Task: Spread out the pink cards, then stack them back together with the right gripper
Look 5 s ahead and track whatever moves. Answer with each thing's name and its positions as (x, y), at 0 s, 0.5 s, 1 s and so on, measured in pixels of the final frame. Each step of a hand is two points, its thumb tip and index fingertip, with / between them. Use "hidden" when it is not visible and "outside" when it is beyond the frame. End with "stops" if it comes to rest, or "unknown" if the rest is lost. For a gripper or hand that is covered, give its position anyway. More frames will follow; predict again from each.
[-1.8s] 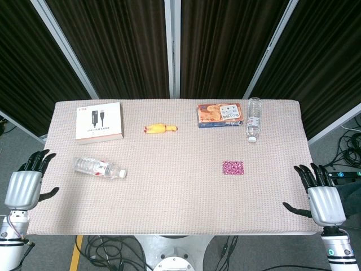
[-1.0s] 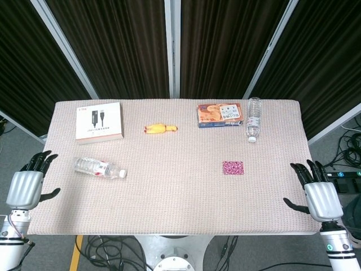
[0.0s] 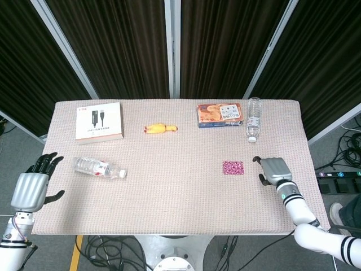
pink patterned card: (233, 168) (233, 168) (233, 168) (233, 168) (233, 168) (234, 170) (234, 173) (234, 174) stops
right robot hand: (260, 174)/(253, 160) (250, 179)/(245, 167) (246, 176)/(240, 164) (242, 174)/(236, 163) (240, 175)/(235, 165) (241, 177)/(236, 167) (241, 181)/(236, 172) (241, 181)/(235, 171) (240, 177)/(234, 166) (241, 178)/(235, 167) (240, 181)/(235, 170)
bystander's hand: outside outside outside outside outside outside outside (15, 121)/(11, 126) (22, 117)/(19, 123) outside outside

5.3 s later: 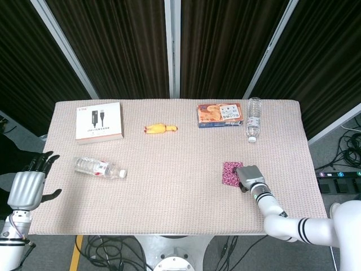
pink patterned card: (232, 179) (232, 183) (231, 188) (230, 192) stops
left robot hand: (61, 190)/(59, 155) (59, 189)/(56, 154) (58, 189)/(55, 154) (57, 188)/(53, 153) stops
right robot hand: (240, 183)/(234, 172) (239, 187)/(232, 176) (237, 191)/(231, 180) (237, 193)/(230, 183) (244, 189)/(238, 179) (254, 185)/(249, 175) (251, 183)/(246, 171) (247, 181)/(243, 170) (249, 182)/(245, 172) (251, 185)/(247, 176) (248, 186)/(244, 177)

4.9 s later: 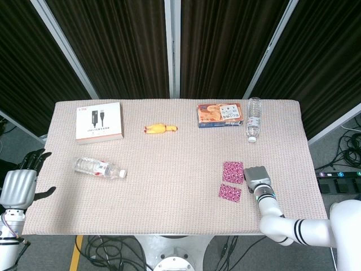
pink patterned card: (233, 176) (229, 176) (222, 174) (216, 173) (211, 173) stops
left robot hand: (55, 187)/(51, 153) (55, 187)/(50, 152) (54, 186)/(49, 152) (51, 186)/(46, 151) (49, 185)/(43, 150) (49, 185)/(43, 150) (50, 185)/(44, 150) stops
right robot hand: (249, 186)/(245, 177) (244, 186)/(240, 177) (237, 185)/(233, 177) (230, 183)/(226, 175) (226, 182)/(222, 174) (229, 179)/(223, 166) (241, 173)/(234, 151) (241, 177)/(234, 155) (237, 177)/(232, 155) stops

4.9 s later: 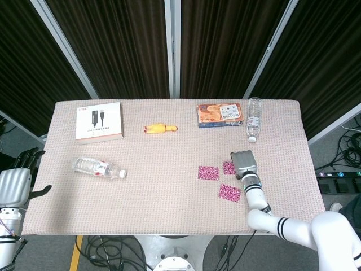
pink patterned card: (233, 168) (234, 169) (234, 169) (234, 170) (232, 170) (237, 177) (237, 189) (235, 191) (231, 192) stops
left robot hand: (51, 186)/(45, 151) (51, 185)/(45, 151) (51, 185)/(45, 151) (51, 185)/(45, 151) (49, 185)/(42, 151) (46, 183)/(37, 149) (42, 183)/(32, 148) stops
right robot hand: (237, 177)/(232, 156) (237, 177)/(232, 158) (237, 177)/(233, 158) (238, 177)/(233, 159) (237, 177)/(232, 159) (241, 185)/(239, 167) (241, 196)/(240, 178) (239, 199)/(237, 181) (235, 201)/(234, 183) stops

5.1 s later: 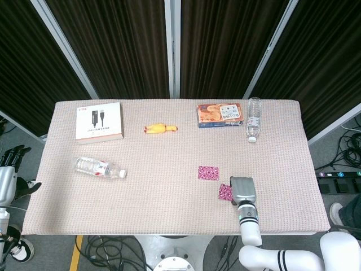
right robot hand: (232, 202)/(231, 183) (230, 202)/(231, 182) (229, 201)/(230, 181) (226, 190)/(227, 168) (217, 181)/(217, 159) (207, 180)/(206, 157) (207, 181)/(206, 160) (209, 181)/(207, 161) stops

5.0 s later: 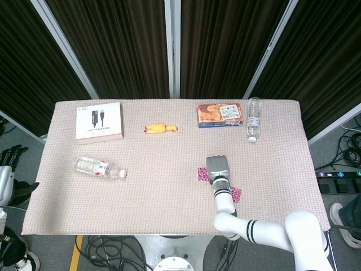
pink patterned card: (208, 174) (209, 173) (219, 182) (228, 188) (230, 191) stops
right robot hand: (210, 181)/(208, 162) (212, 180)/(209, 162) (222, 190)/(221, 171) (232, 197)/(233, 178) (234, 201)/(236, 181) (232, 201)/(234, 182) (231, 202)/(233, 182) (230, 202)/(232, 182) (230, 202)/(232, 182) (229, 202)/(232, 182) (223, 198)/(229, 180)

